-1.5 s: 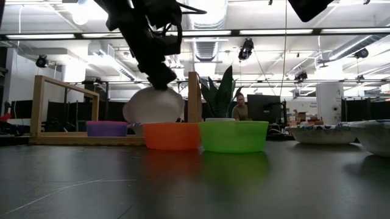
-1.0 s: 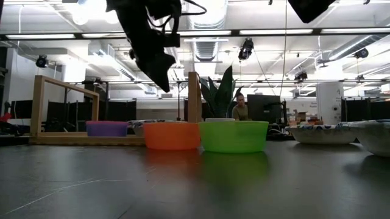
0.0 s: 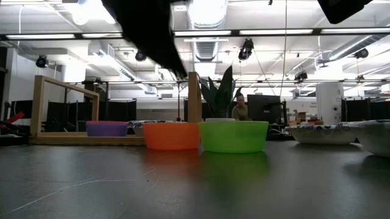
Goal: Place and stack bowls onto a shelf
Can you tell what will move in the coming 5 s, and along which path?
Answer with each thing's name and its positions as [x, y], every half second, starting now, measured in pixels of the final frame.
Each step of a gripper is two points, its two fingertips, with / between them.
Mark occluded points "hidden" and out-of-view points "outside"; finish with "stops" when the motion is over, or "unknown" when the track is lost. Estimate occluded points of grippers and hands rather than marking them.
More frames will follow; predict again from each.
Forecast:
orange plastic bowl: [172, 136] [169, 136] [166, 136] [165, 136] [165, 136] [152, 120] [132, 92] [110, 76] [105, 101] [107, 113] [108, 119]
left gripper: [185, 78]/[172, 74] [175, 94]/[165, 90] [164, 111]/[158, 107] [160, 94]/[155, 89] [160, 110]/[157, 105] [149, 118]/[147, 112] [130, 93]/[128, 89] [113, 81]/[111, 78] [113, 105]/[112, 102] [115, 117]/[114, 114] [116, 119]/[113, 116]

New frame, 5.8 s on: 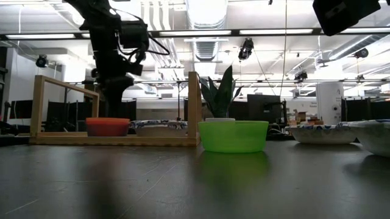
blue-patterned paper bowl: [324, 134] [324, 134] [324, 134] [324, 134] [324, 134] [318, 130] [291, 62] [300, 39] [309, 17] [310, 11] [301, 6]
right gripper: outside outside [309, 91]/[300, 85] [306, 107]/[301, 101] [300, 133]/[302, 128] [303, 127]/[303, 123] [297, 27]/[299, 30] outside outside outside outside

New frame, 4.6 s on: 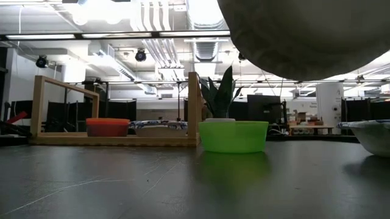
blue-patterned paper bowl: [310, 11] [299, 5] [218, 4] [178, 34] [155, 67] [160, 104] [159, 111] [158, 117] [158, 124] stops
left gripper: outside outside outside outside [155, 64]/[153, 60] [163, 100]/[160, 97] [174, 77]/[172, 73] [186, 54]/[183, 48] [198, 31]/[195, 23] [245, 74]/[250, 63] [242, 136]/[241, 128]

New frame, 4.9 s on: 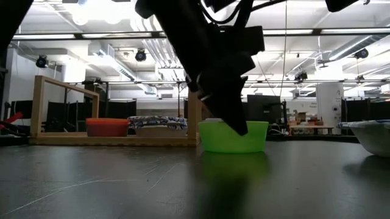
green plastic bowl: [233, 136] [222, 136] [193, 43] [164, 21] [110, 82] [108, 99] [107, 110] [107, 115] [107, 123] stops
left gripper: [243, 136]/[242, 127] [238, 138]/[236, 133] [191, 41]/[190, 37] [165, 21]/[163, 18] [118, 84]/[116, 81] [118, 102]/[116, 99] [116, 114]/[114, 111] [119, 114]/[116, 111] [128, 103]/[122, 100] outside outside

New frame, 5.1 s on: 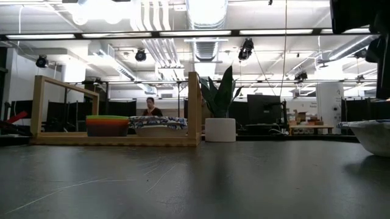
blue-patterned paper bowl: [383, 137] [376, 137] [352, 102] [323, 62] [299, 33] [277, 40] [222, 41] [153, 38] [147, 74] [153, 108] [158, 122]
left gripper: outside outside outside outside outside [208, 10]/[204, 5] [204, 12]/[200, 7] outside [158, 61]/[155, 58] [168, 87]/[164, 85] [174, 69]/[169, 66]

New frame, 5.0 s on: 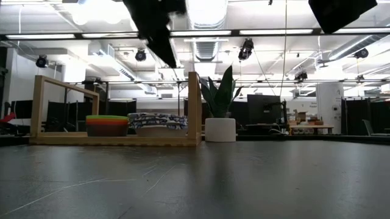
left gripper: [174, 69]/[169, 66] [146, 52]/[140, 51] [117, 35]/[112, 36] [97, 31]/[92, 34] [91, 40]/[87, 42] [94, 48]/[90, 51] stops
right gripper: outside outside [328, 2]/[331, 5] outside [322, 25]/[324, 25] [310, 39]/[314, 33] [309, 45]/[316, 36] [308, 51]/[317, 40] stops

